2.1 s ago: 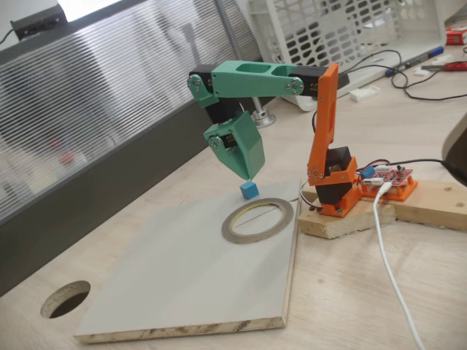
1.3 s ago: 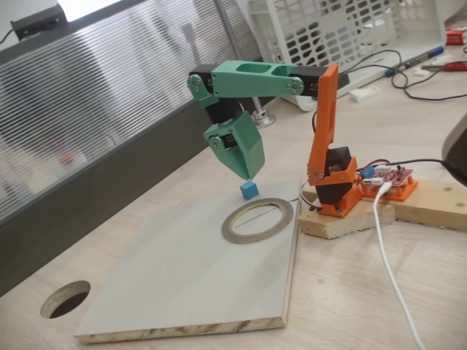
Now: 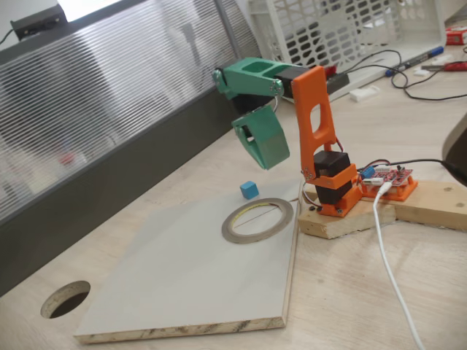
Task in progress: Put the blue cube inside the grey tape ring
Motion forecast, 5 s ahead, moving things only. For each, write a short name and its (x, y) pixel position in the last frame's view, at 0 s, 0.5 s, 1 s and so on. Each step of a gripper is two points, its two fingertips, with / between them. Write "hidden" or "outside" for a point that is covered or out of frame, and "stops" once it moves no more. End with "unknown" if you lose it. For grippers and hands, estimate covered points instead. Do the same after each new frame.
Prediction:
gripper: (284, 170)/(286, 168) (248, 171)/(250, 170) (238, 178)/(240, 177) (238, 178)/(240, 177) (247, 179)/(251, 176) (252, 169)/(294, 137) (248, 169)/(298, 130) (257, 185)/(303, 143) (257, 185)/(303, 143) (252, 190)/(299, 150) (261, 197)/(293, 169)

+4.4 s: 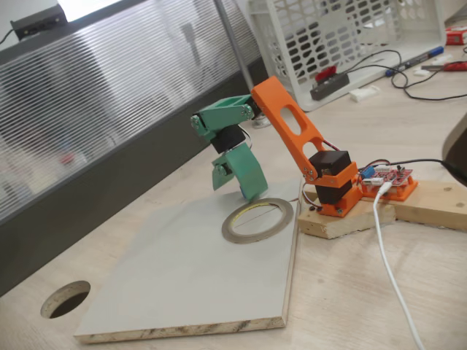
blue cube: (250, 190) (251, 191) (252, 191) (254, 192) (239, 168) (229, 136) (249, 173) (269, 210) (264, 211) (257, 211) (256, 213)
gripper: (252, 190)/(299, 150) (259, 195)/(296, 164) (263, 199)/(284, 181) (264, 200)/(273, 192) (250, 182)/(258, 177) (231, 155)/(239, 151) (257, 194)/(262, 188) (270, 228)/(275, 222) (265, 229)/(270, 223) (256, 230)/(261, 224) (256, 229)/(261, 223)

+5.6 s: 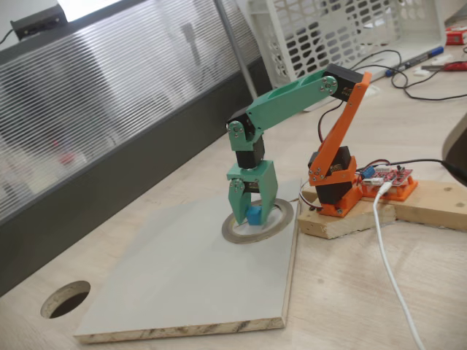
gripper: (262, 230)/(273, 216) (269, 223)/(292, 193) (249, 209)/(276, 180) (247, 171)/(276, 143) (250, 178)/(256, 173) (250, 177)/(250, 177) stops

